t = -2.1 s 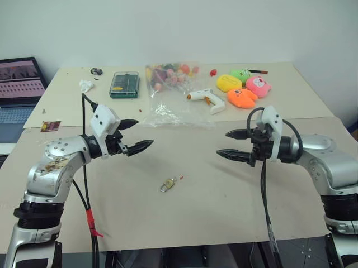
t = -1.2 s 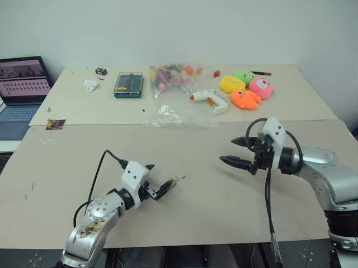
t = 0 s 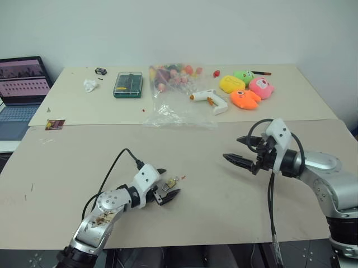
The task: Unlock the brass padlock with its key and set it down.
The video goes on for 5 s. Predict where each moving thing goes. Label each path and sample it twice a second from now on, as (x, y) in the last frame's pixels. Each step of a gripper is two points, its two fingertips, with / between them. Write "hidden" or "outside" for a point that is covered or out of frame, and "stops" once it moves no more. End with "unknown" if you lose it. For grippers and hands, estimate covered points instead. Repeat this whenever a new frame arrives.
brass padlock: (169, 184) (167, 181) (153, 167) (161, 180) (165, 178) (169, 173) (170, 171) (170, 168) (172, 166) (175, 164) (177, 164)
small silver key: (176, 179) (175, 177) (162, 164) (170, 178) (174, 176) (178, 171) (179, 169) (179, 167) (181, 165) (184, 164) (187, 164)
left gripper: (167, 170)/(181, 189) (168, 175)/(174, 181) (158, 160)/(159, 169) (165, 173)/(167, 179) (169, 171)/(171, 177) (173, 166)/(175, 172) (174, 164)/(175, 170) (175, 161)/(176, 168) (177, 159)/(178, 165) (179, 157)/(180, 163) (182, 157)/(182, 165)
right gripper: (236, 139)/(223, 155) (237, 139)/(223, 154) (211, 145)/(201, 157) (182, 162)/(175, 175) (180, 170)/(175, 181) (180, 175)/(176, 183) (180, 170)/(177, 175) (181, 166)/(179, 168) (182, 164)/(180, 165) (185, 164)/(183, 167) (191, 167)/(187, 174)

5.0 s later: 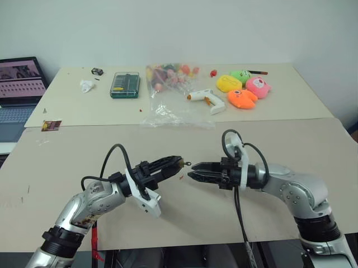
brass padlock: (177, 164) (176, 161) (177, 162) (177, 161) (177, 161) (175, 164) (180, 166) (185, 168) (186, 172) (188, 176) (189, 175)
left gripper: (182, 157)/(182, 165) (181, 153)/(182, 161) (182, 155)/(182, 165) (182, 154)/(181, 165) (182, 154)/(182, 165) (176, 148)/(179, 169) (165, 147)/(171, 169) (163, 155)/(169, 167) (173, 163)/(176, 169) (182, 169)/(182, 171) (185, 172)/(186, 174)
right gripper: (191, 167)/(187, 174) (188, 157)/(185, 162) (184, 157)/(180, 164) (179, 155)/(173, 162) (178, 157)/(174, 163) (176, 161)/(175, 166) (180, 163)/(180, 168) (186, 164)/(185, 169) (187, 168)/(186, 173) (188, 172)/(187, 178) (189, 170)/(188, 176)

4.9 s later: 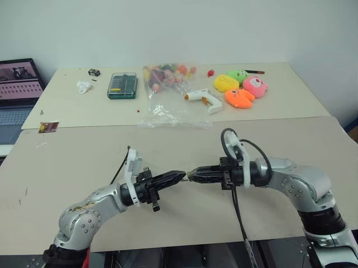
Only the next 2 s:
brass padlock: (189, 176) (191, 170) (191, 165) (191, 170) (192, 176)
left gripper: (185, 172)/(186, 174) (185, 171)/(186, 173) (185, 170)/(186, 171) (171, 167)/(179, 180) (157, 165)/(172, 189)
right gripper: (189, 172)/(188, 178) (190, 164)/(189, 170) (190, 159)/(190, 164) (190, 164)/(190, 168) (190, 169)/(190, 171)

